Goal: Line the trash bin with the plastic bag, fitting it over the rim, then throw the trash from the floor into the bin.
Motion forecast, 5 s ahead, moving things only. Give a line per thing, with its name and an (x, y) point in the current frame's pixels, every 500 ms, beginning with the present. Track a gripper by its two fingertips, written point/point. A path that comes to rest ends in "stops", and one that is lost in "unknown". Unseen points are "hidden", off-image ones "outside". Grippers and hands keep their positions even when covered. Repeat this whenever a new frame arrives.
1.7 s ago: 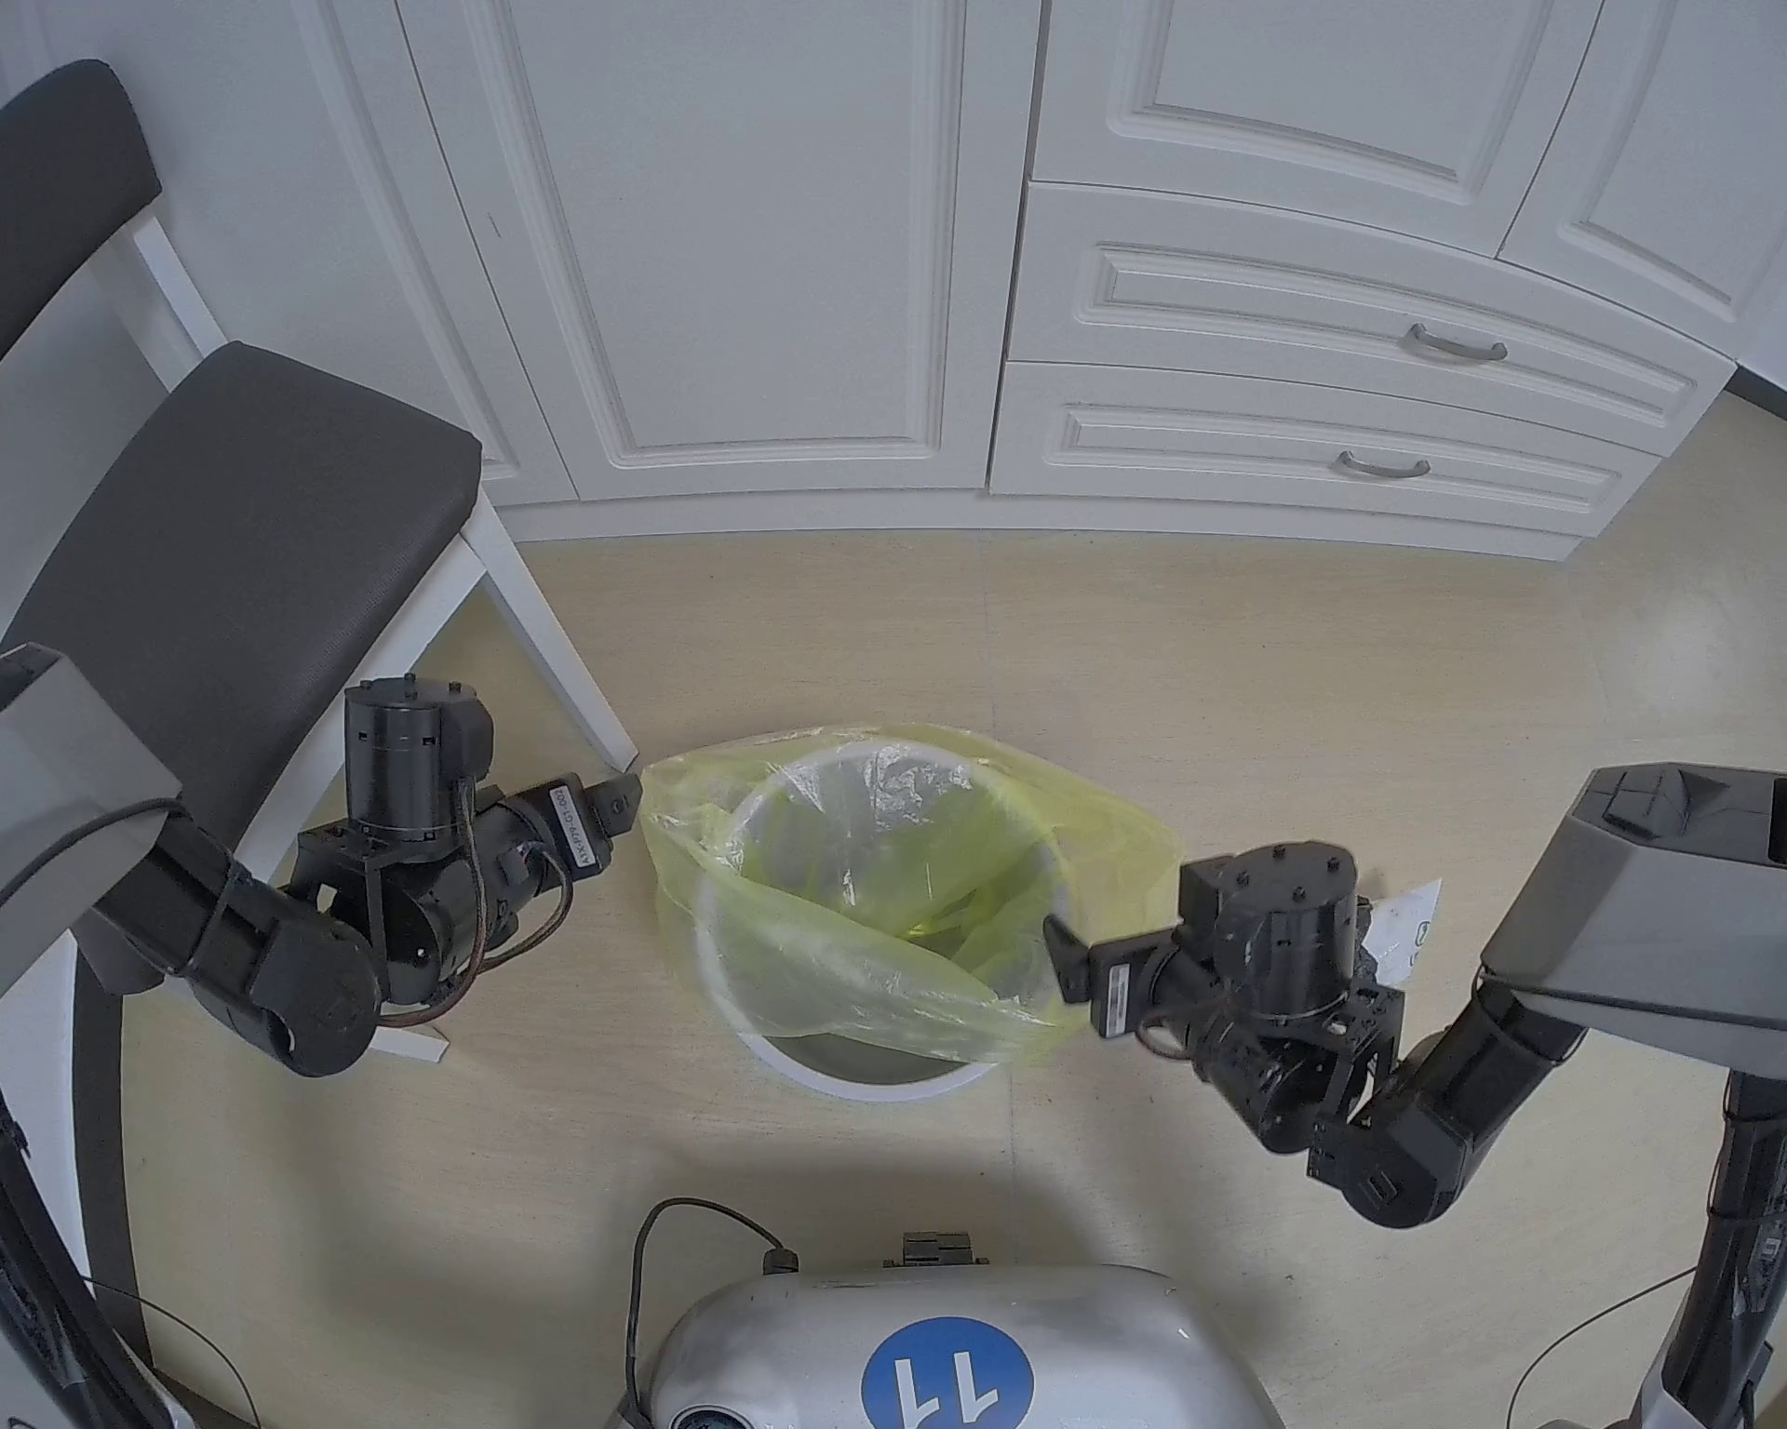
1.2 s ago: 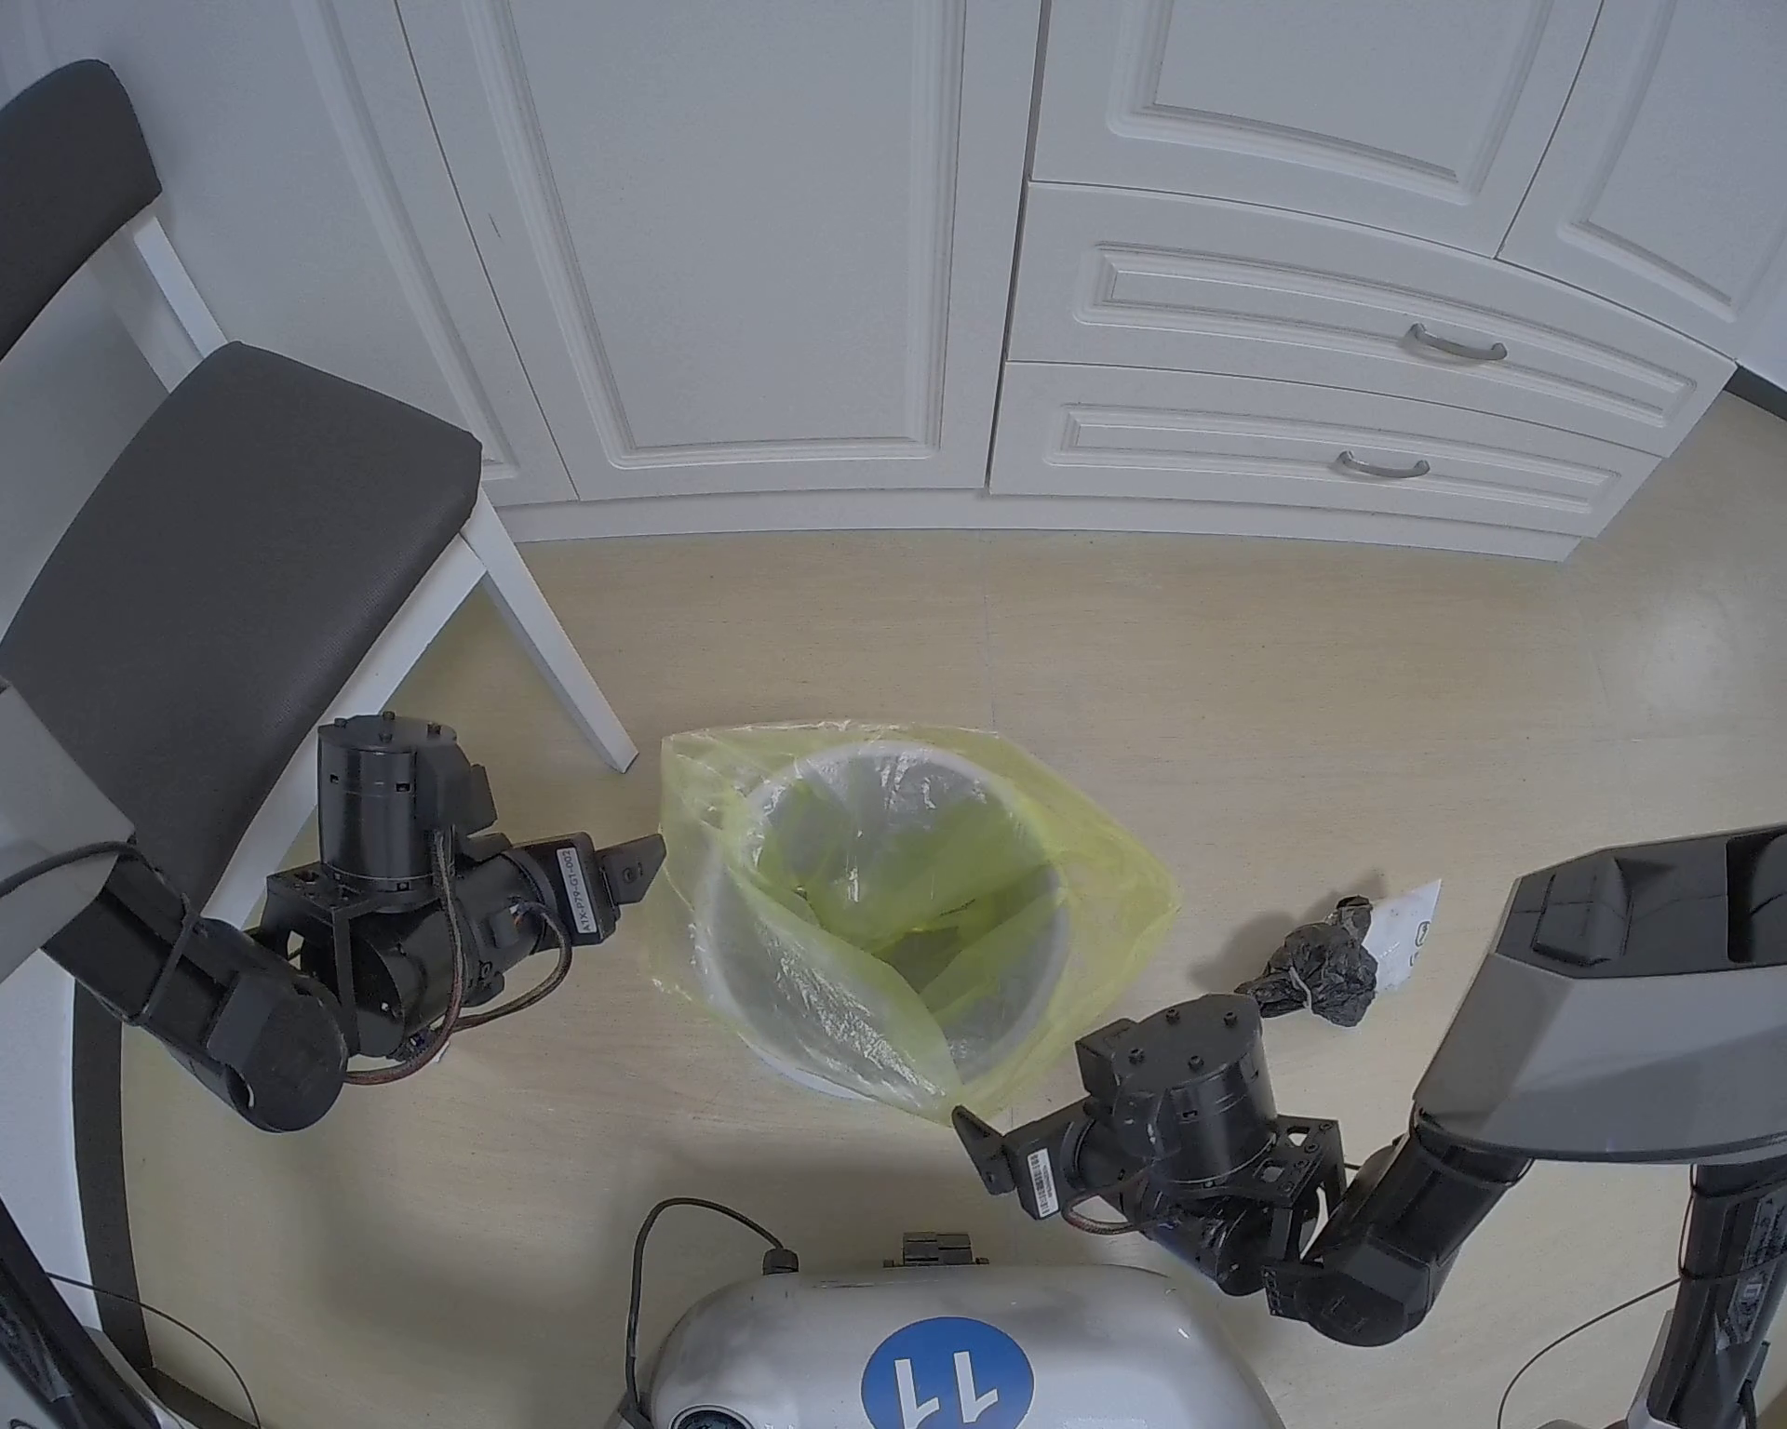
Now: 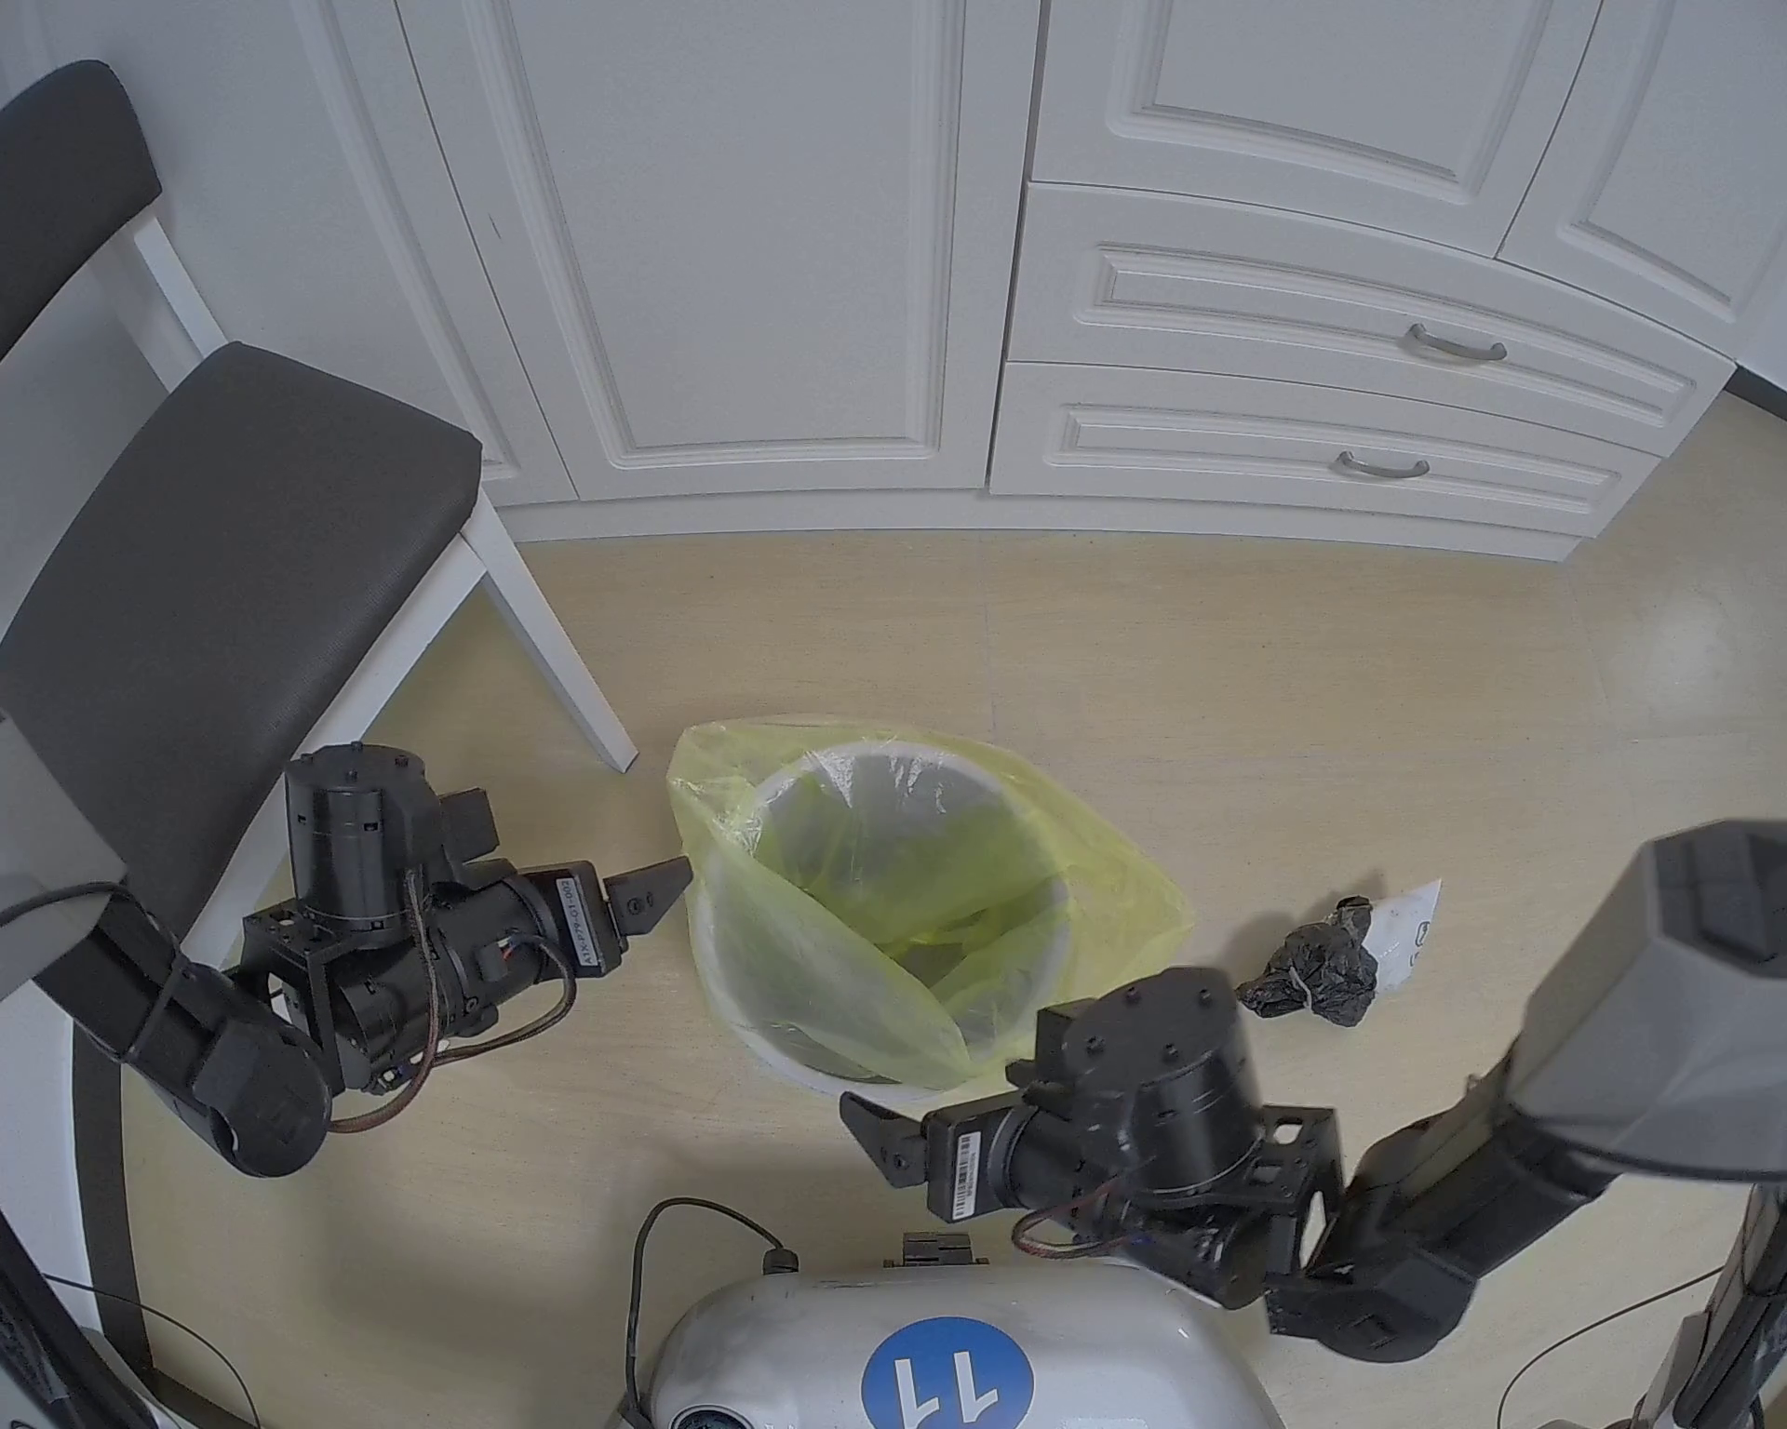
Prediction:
robot's left gripper: (553, 884)/(686, 868) (649, 909)/(775, 890) (641, 846)/(777, 808) (631, 843)/(775, 808) (659, 843)/(796, 803) (690, 866)/(757, 851) (676, 926)/(684, 924) (688, 960)/(696, 959) (681, 1020)/(689, 1019) (590, 1009)/(724, 1005) (563, 988)/(699, 988)
robot's right gripper: (855, 1105)/(1012, 1071) (948, 994)/(1105, 973) (985, 948)/(1138, 935) (1032, 923)/(1182, 907) (1069, 908)/(1214, 890) (1072, 906)/(1217, 889) (1067, 917)/(1213, 897) (1059, 933)/(1205, 911) (1054, 942)/(1200, 918) (1041, 953)/(1187, 928) (993, 946)/(1145, 922)

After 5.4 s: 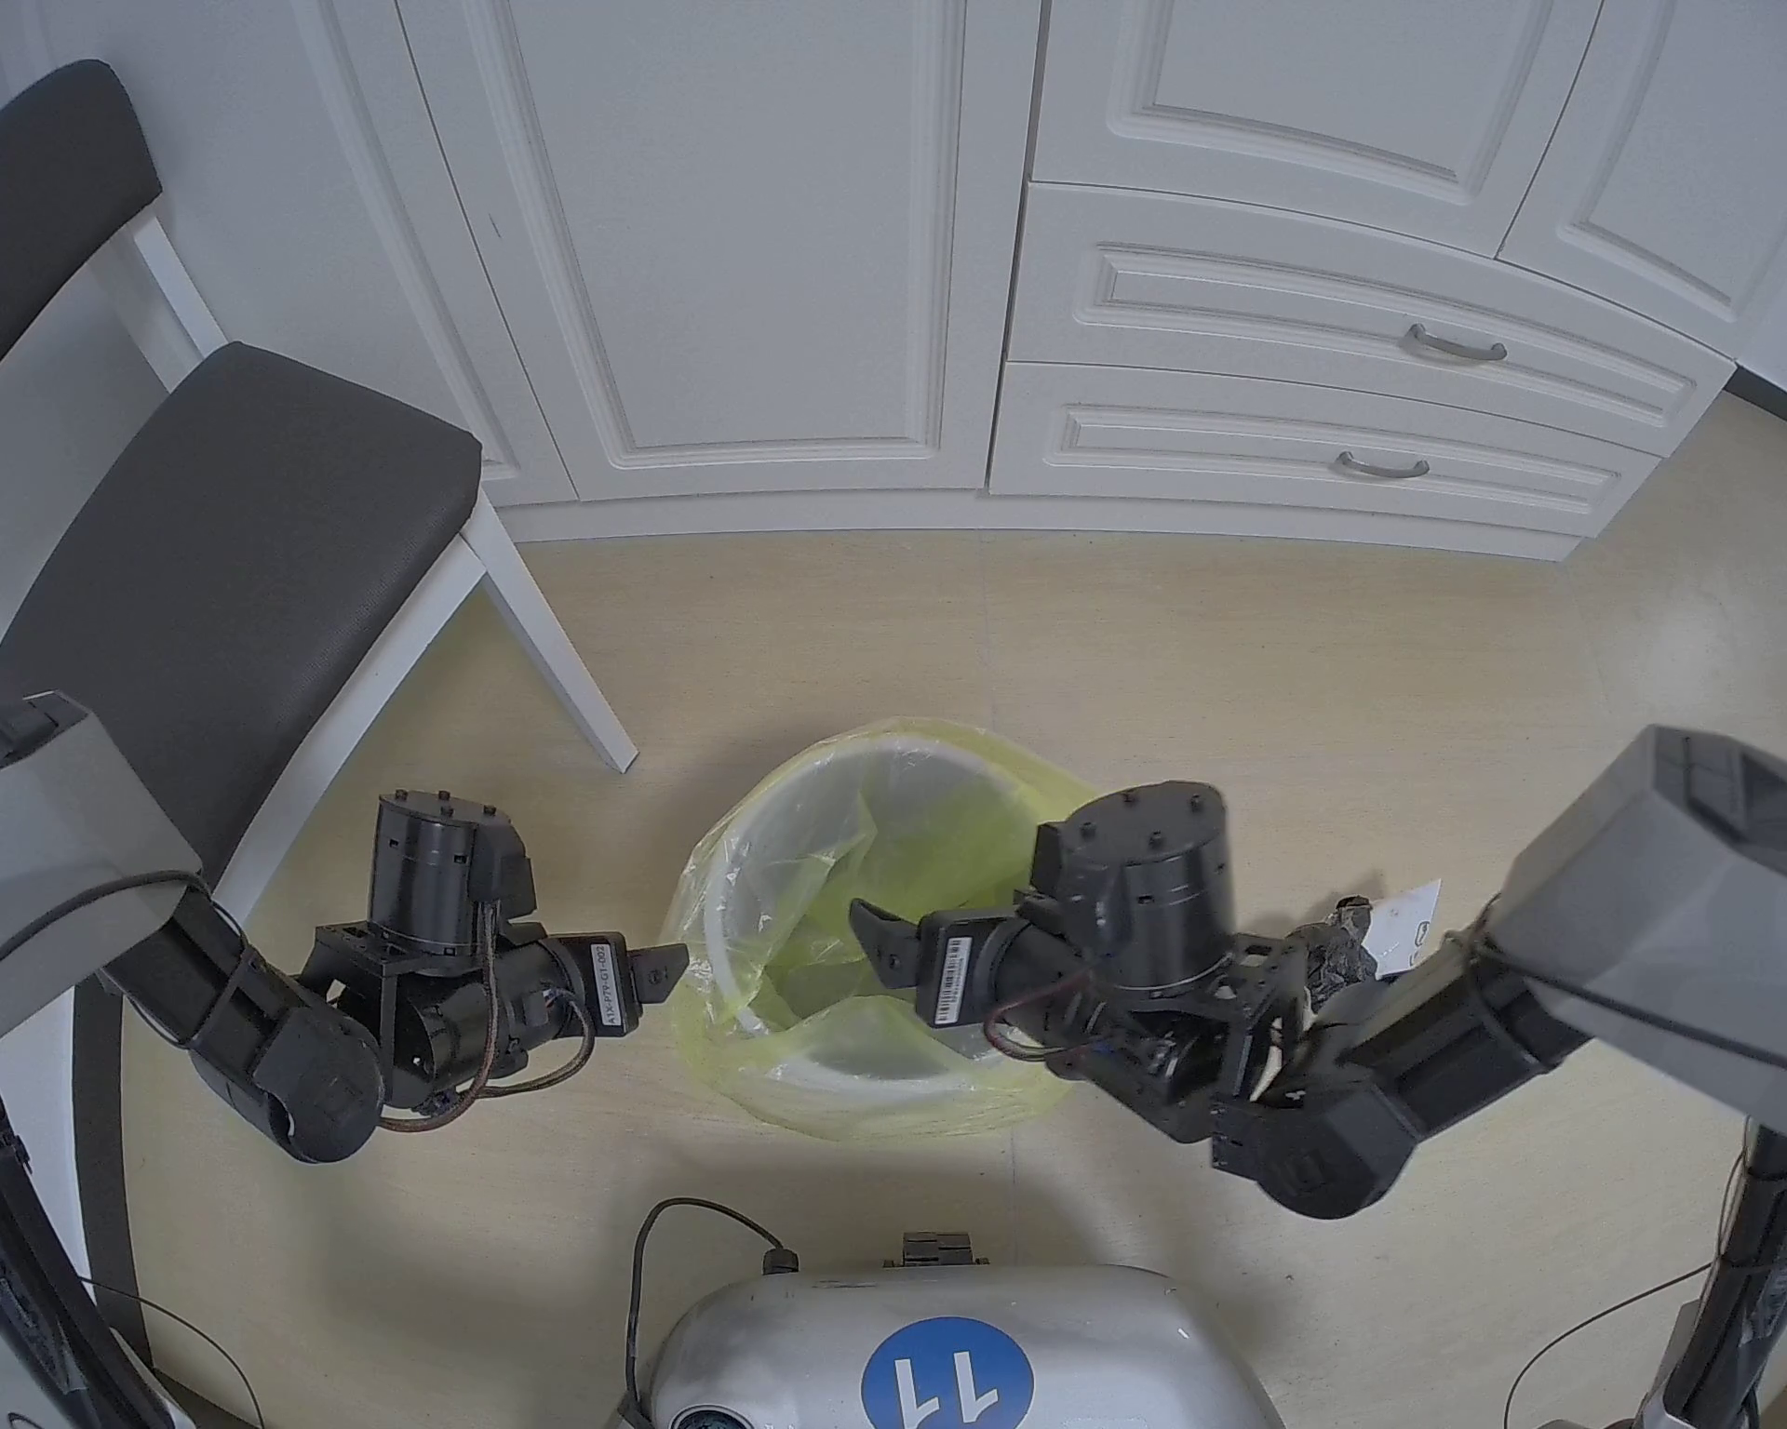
yellow plastic bag: (913, 929) (913, 929) (912, 928) (910, 927) (910, 929) (910, 929) (910, 929) (871, 924) (886, 935) (902, 947) (905, 949)
white round trash bin: (891, 915) (891, 915) (891, 915) (891, 915) (891, 915) (891, 915) (888, 915) (835, 913) (865, 927) (896, 941) (902, 943)
robot's left gripper: (543, 960)/(679, 954) (509, 941)/(642, 930) (506, 953)/(636, 942) (502, 947)/(631, 934) (507, 917)/(634, 902) (567, 920)/(685, 912) (588, 960)/(702, 954) (574, 970)/(685, 962) (565, 953)/(675, 939) stops
robot's right gripper: (857, 915)/(1012, 905) (832, 1046)/(980, 1018) (849, 1187)/(990, 1125) (874, 1148)/(1003, 1109) (880, 1202)/(1015, 1143) (976, 1102)/(1121, 1035) (1087, 949)/(1223, 915) (1117, 917)/(1248, 895) stops

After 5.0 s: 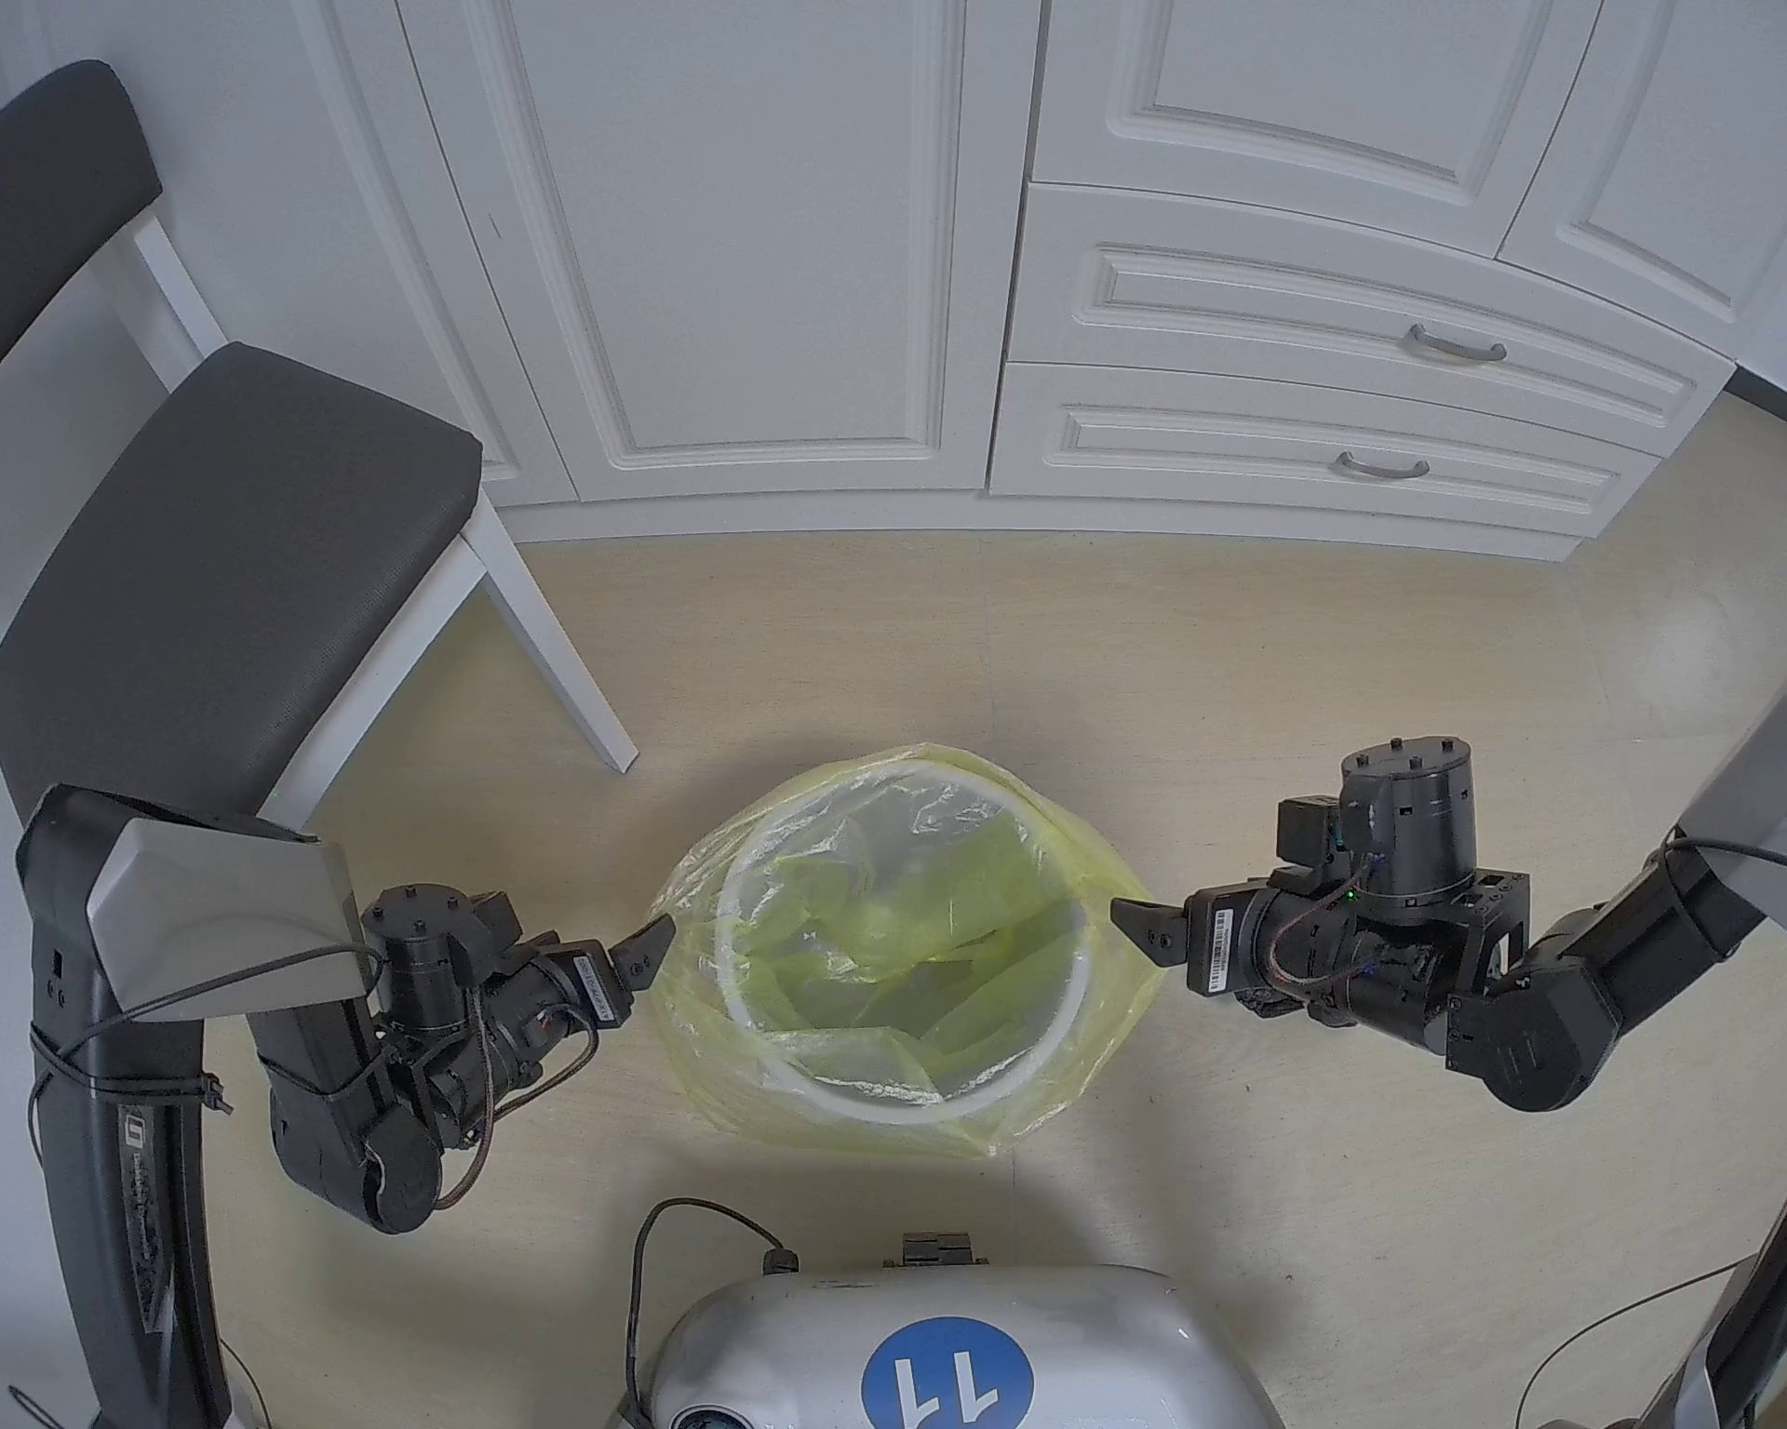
robot's left gripper: (558, 945)/(667, 928) (580, 965)/(686, 949) (587, 963)/(691, 946) (594, 959)/(696, 938) (580, 952)/(685, 933) (534, 908)/(653, 901) (490, 839)/(629, 842) (309, 738)/(455, 769) (105, 680)/(198, 765) (68, 620)/(137, 692) (75, 620)/(154, 684)
robot's right gripper: (1121, 914)/(1250, 893) (1126, 915)/(1249, 900) (1097, 973)/(1213, 959) (1078, 992)/(1186, 992) (1089, 983)/(1199, 983) (1168, 944)/(1284, 911) (1238, 922)/(1364, 843) (1381, 883)/(1520, 771) (1466, 781)/(1618, 699) (1457, 797)/(1585, 772) (1420, 813)/(1521, 832)

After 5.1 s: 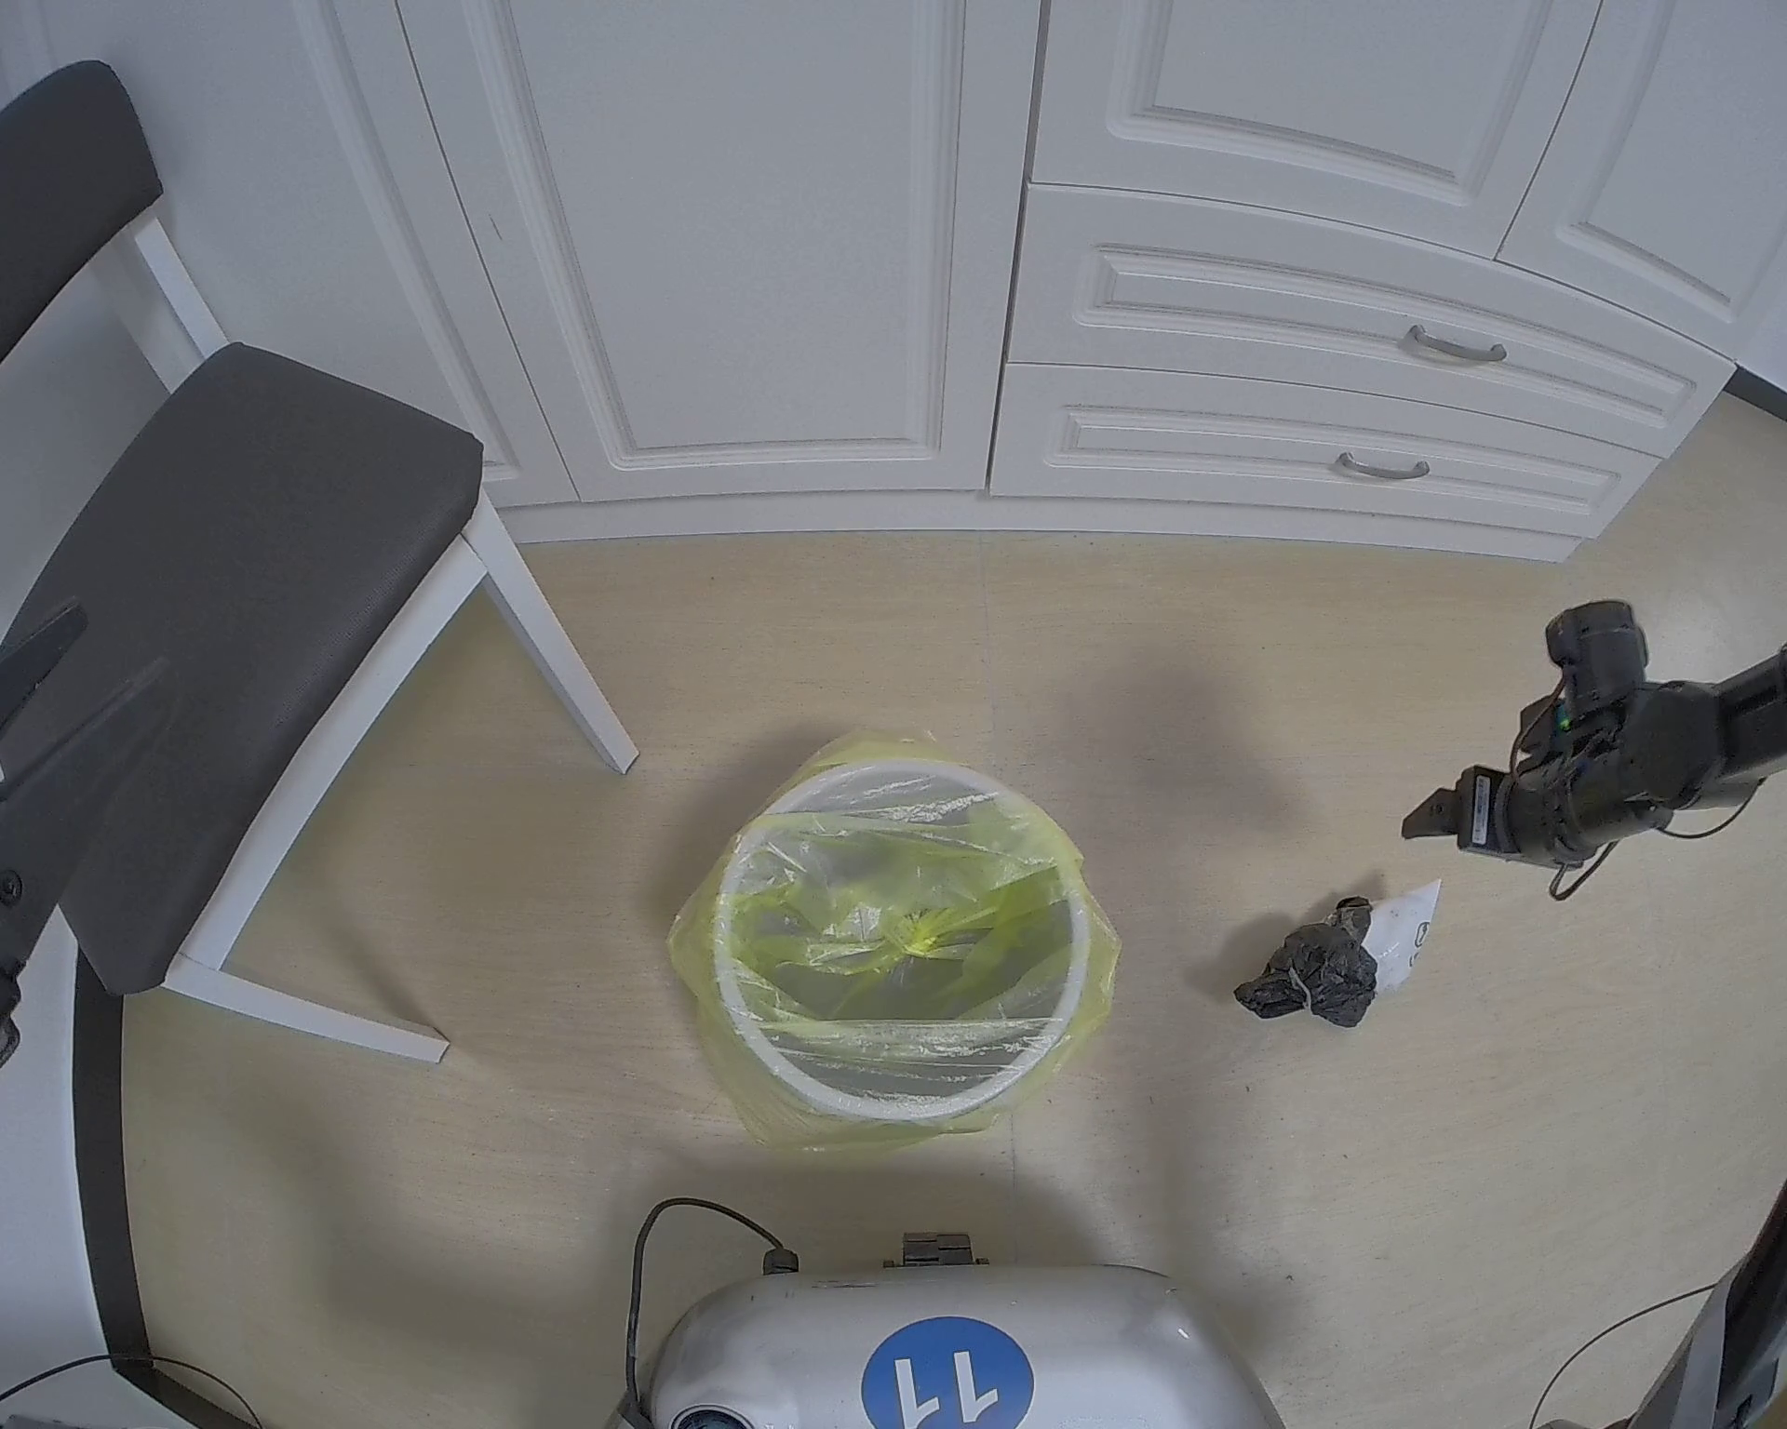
crumpled black wrapper with white label: (1337, 957) (1337, 957) (1323, 980) (1309, 1002) (1303, 1013) (1306, 1001) (1305, 960) (1309, 904) (1359, 835) (1474, 876) (1622, 864)
robot's left gripper: (79, 621)/(160, 684) (109, 629)/(205, 693) (152, 650)/(267, 715) (156, 649)/(276, 704) (166, 656)/(290, 711) (165, 654)/(289, 708) (152, 648)/(278, 693) (141, 642)/(266, 685) (117, 643)/(253, 689) (94, 671)/(245, 748) (33, 611)/(180, 668)
robot's right gripper: (1408, 845)/(1506, 863) (1348, 905)/(1435, 929) (1287, 941)/(1373, 967) (1268, 983)/(1355, 1004) (1303, 1003)/(1312, 1005) (1308, 994)/(1317, 996) (1288, 947)/(1298, 949) (1297, 875)/(1307, 876) (1347, 782)/(1359, 780) (1480, 835)/(1490, 839) (1648, 812)/(1657, 817)

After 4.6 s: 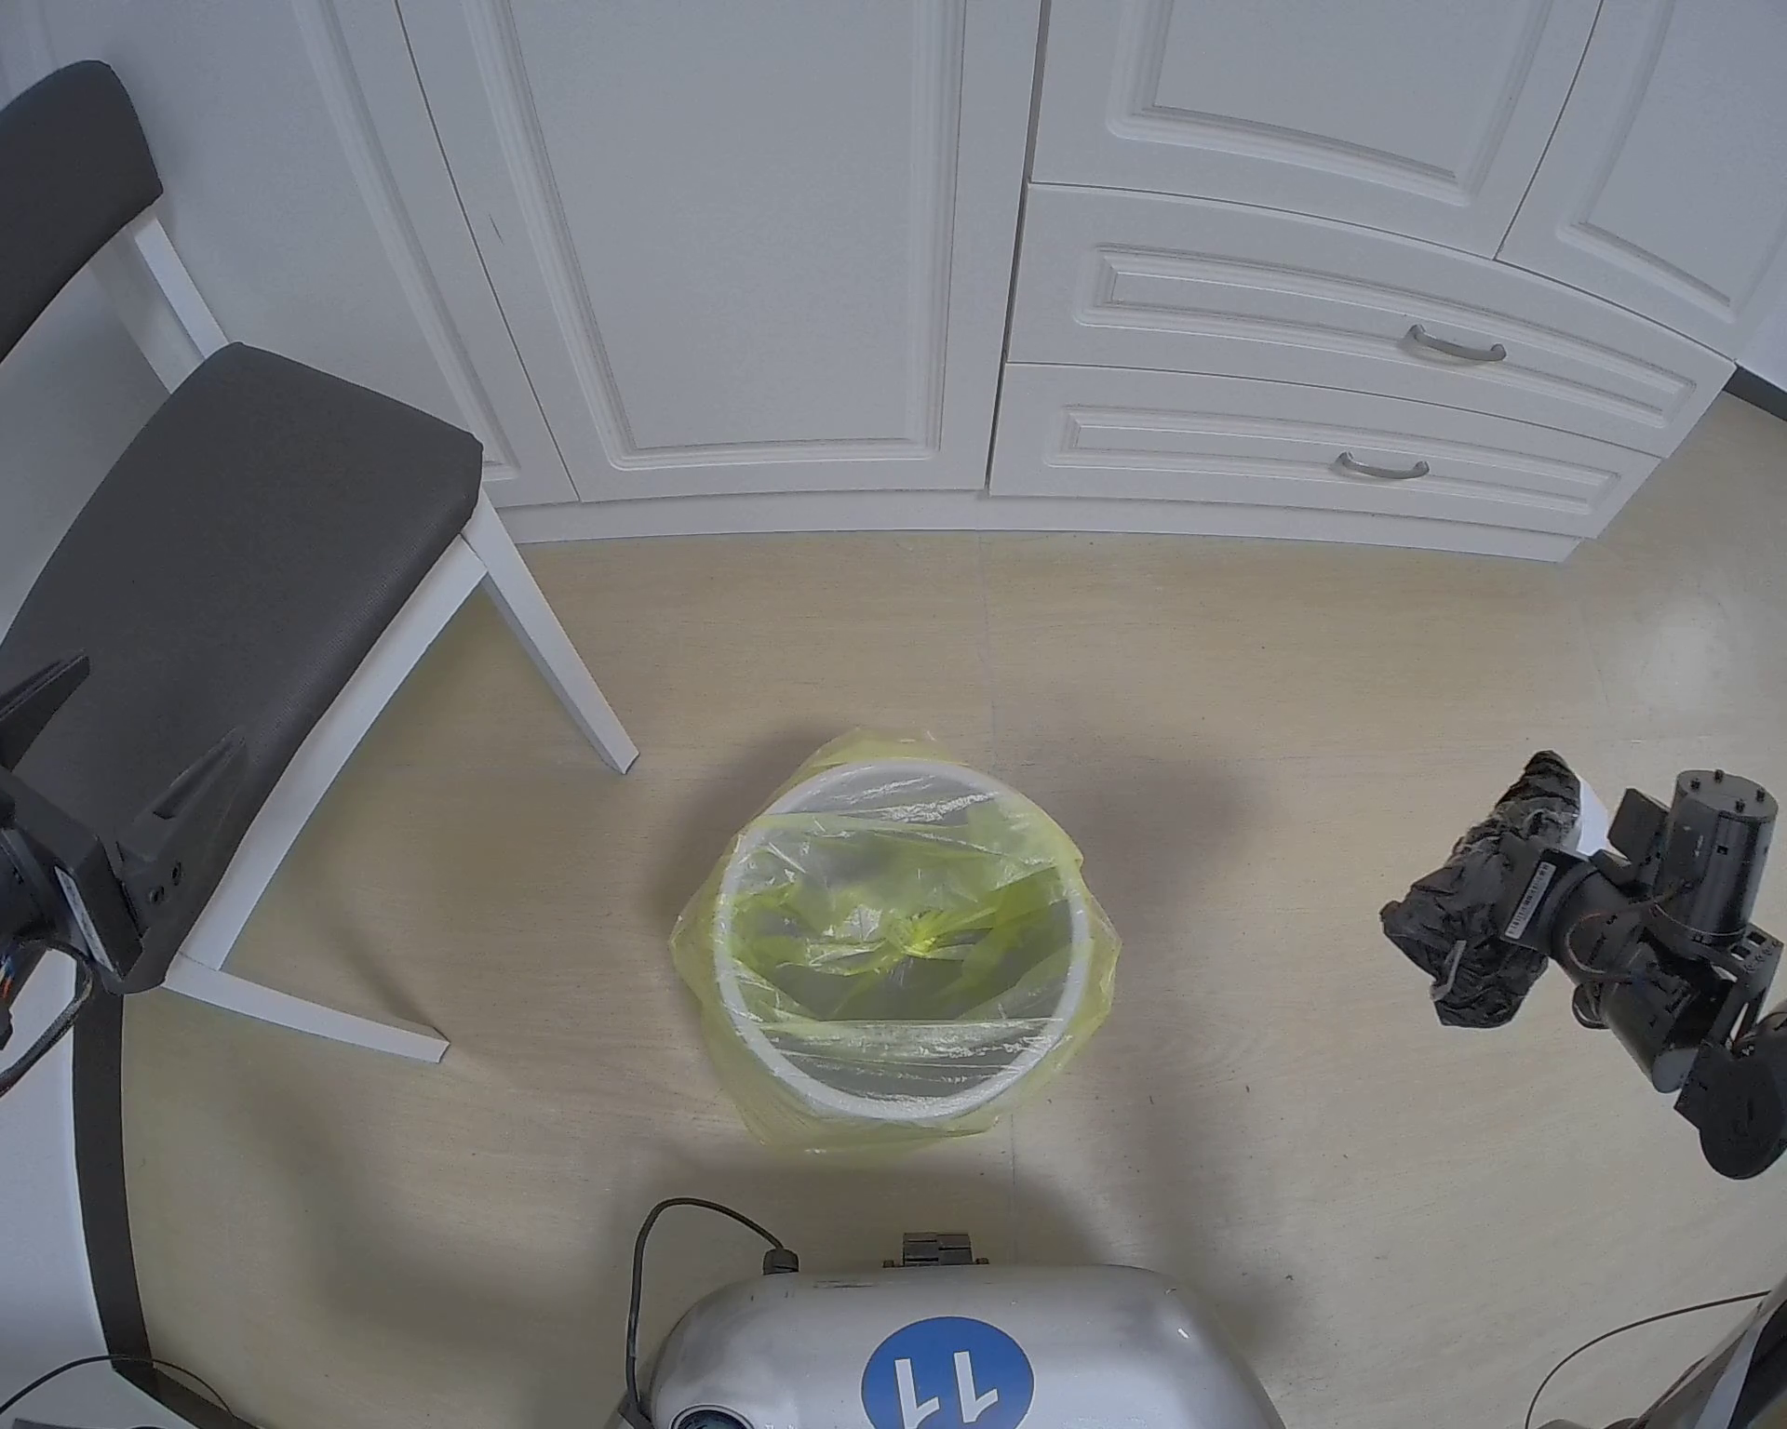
yellow plastic bag: (896, 943) (896, 943) (896, 943) (896, 943) (896, 939) (895, 916) stops
white round trash bin: (902, 943) (902, 943) (902, 943) (902, 943) (902, 938) (902, 909) stops
crumpled black wrapper with white label: (1499, 890) (1653, 857) (1566, 652) (1473, 478) (1347, 469) (1214, 608) (1093, 677) (1007, 756) (970, 833) (961, 891) (940, 960)
robot's left gripper: (83, 667)/(233, 741) (31, 608)/(176, 657) (7, 583)/(146, 620) outside/(132, 612) (14, 598)/(156, 648) (47, 630)/(195, 698) (67, 649)/(222, 743) (59, 651)/(215, 749) (56, 648)/(211, 746) (46, 640)/(200, 735) (42, 637)/(196, 731)
robot's right gripper: (1514, 848)/(1525, 852) (1669, 803)/(1679, 809) (1704, 590)/(1713, 597) (1442, 376)/(1454, 384) (1327, 408)/(1345, 413) (1231, 516)/(1250, 517) (1106, 623)/(1125, 623) (1005, 685)/(1021, 687) (986, 786)/(1000, 788) (971, 840)/(985, 841) (948, 930)/(962, 928)

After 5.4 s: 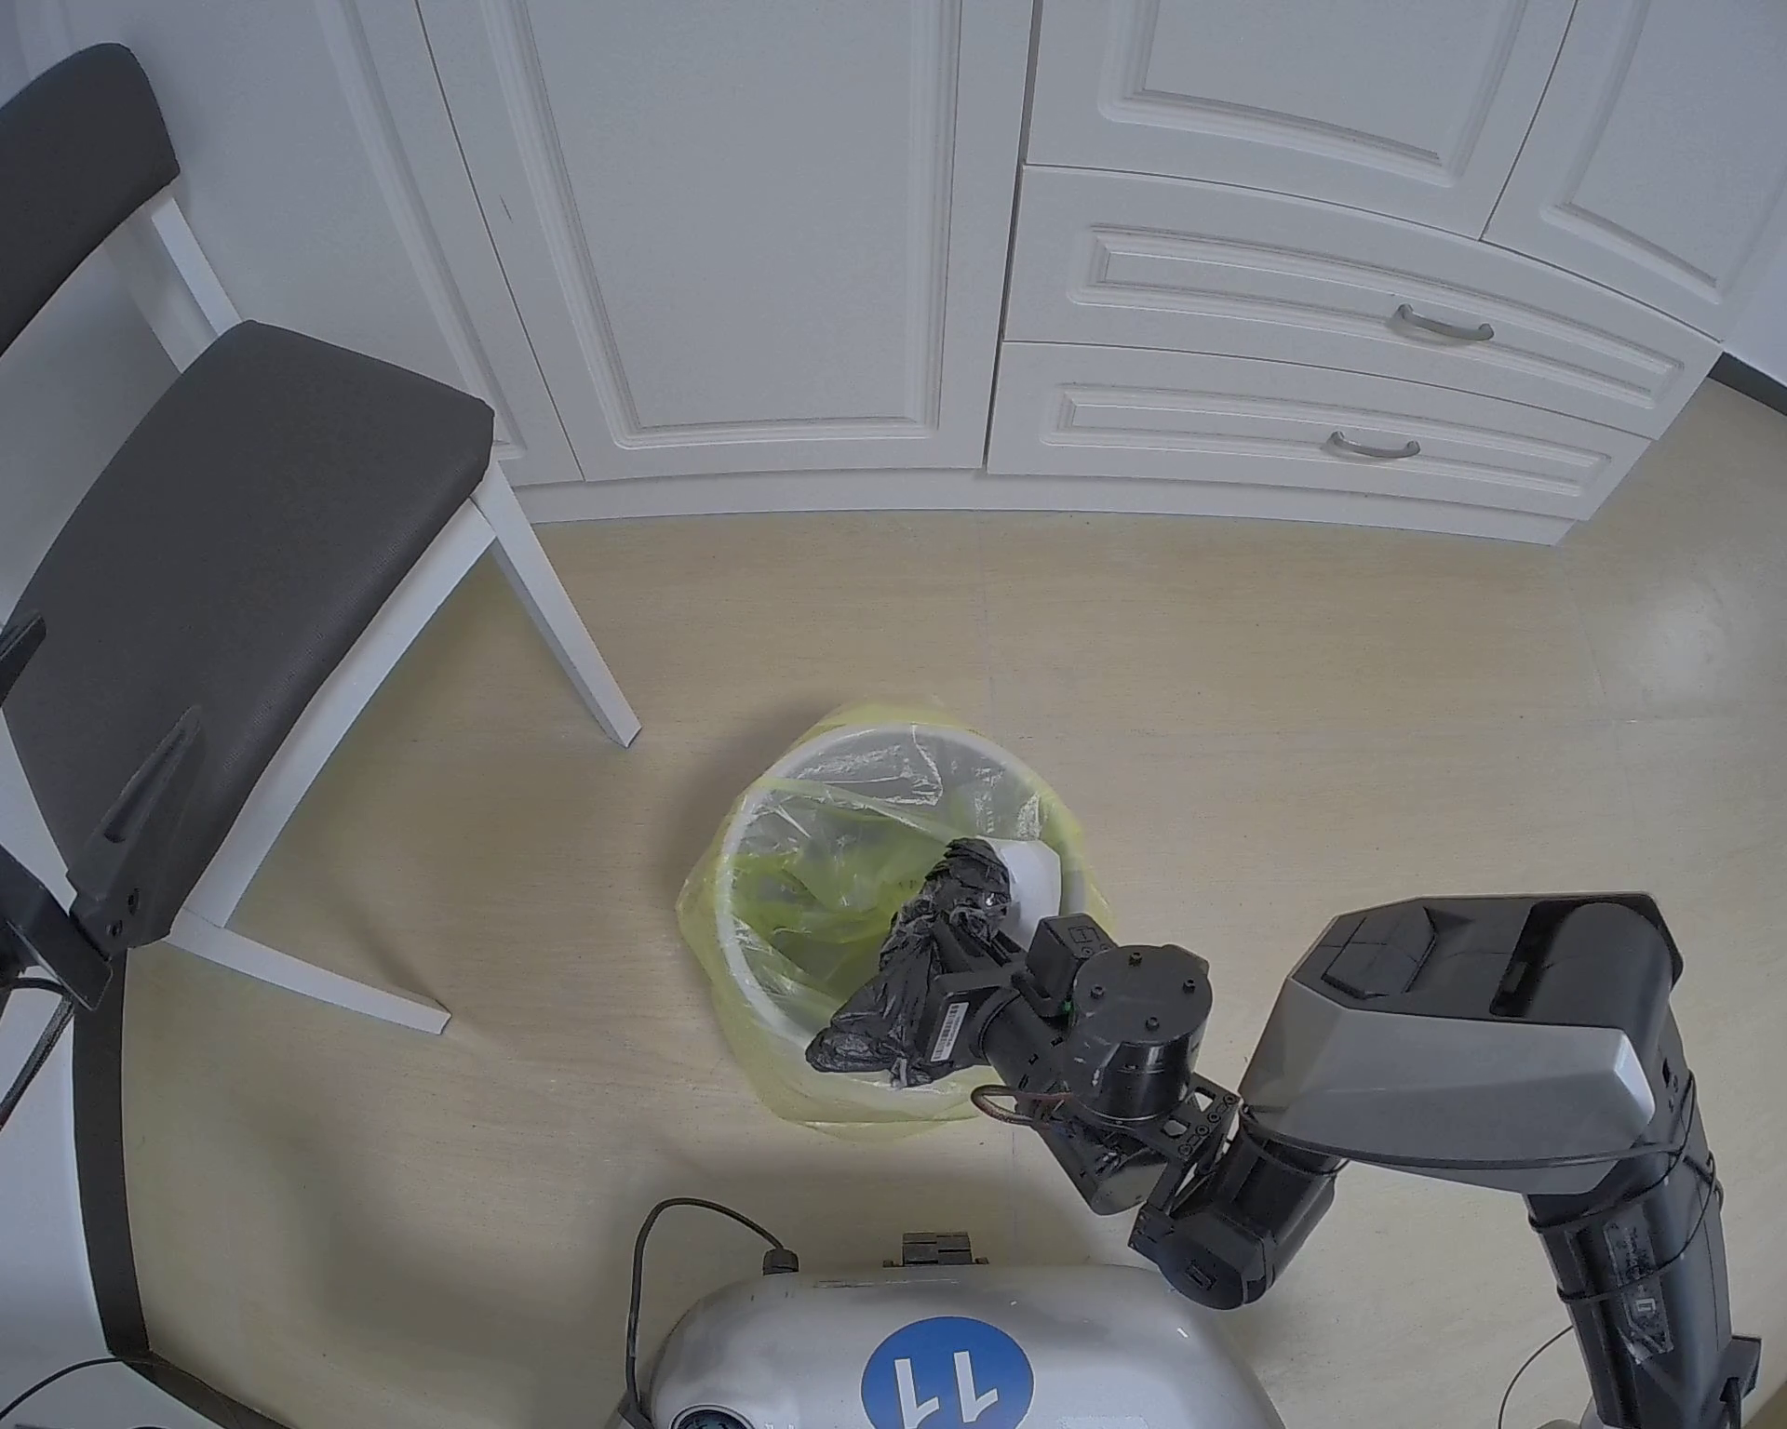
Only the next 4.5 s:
crumpled black wrapper with white label: (938, 960) (924, 909) (890, 946) (900, 910) (899, 904) (902, 885) (905, 876) (899, 882) (882, 924) (877, 929)
robot's right gripper: (945, 924)/(959, 923) (943, 850)/(958, 851) (893, 911)/(908, 910) (910, 880)/(924, 879) (913, 864)/(927, 864) (922, 836)/(937, 836) (937, 838)/(950, 843) (928, 846)/(939, 853) (908, 889)/(920, 897) (904, 895)/(915, 902)

